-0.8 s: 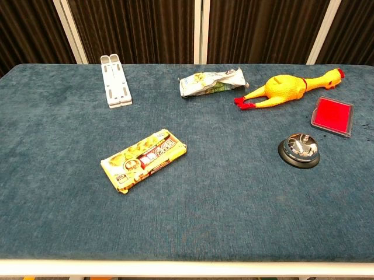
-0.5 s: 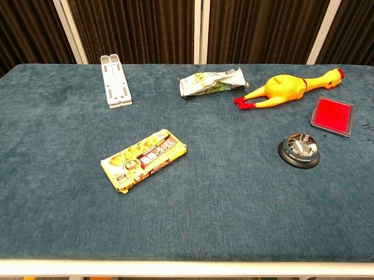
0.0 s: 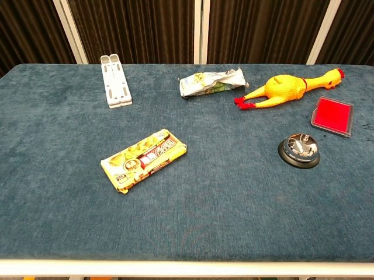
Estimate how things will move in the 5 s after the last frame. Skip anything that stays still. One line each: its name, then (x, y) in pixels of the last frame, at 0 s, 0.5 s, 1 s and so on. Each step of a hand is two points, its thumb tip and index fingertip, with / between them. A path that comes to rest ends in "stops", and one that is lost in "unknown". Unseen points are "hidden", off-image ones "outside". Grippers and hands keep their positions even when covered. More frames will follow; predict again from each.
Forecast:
right robot hand: outside outside outside (363, 147)/(328, 138) (348, 153)/(309, 132) (344, 155)/(306, 133) (344, 160)/(306, 135) (345, 153)/(307, 130) (346, 146)/(308, 123) (344, 163)/(307, 136) outside

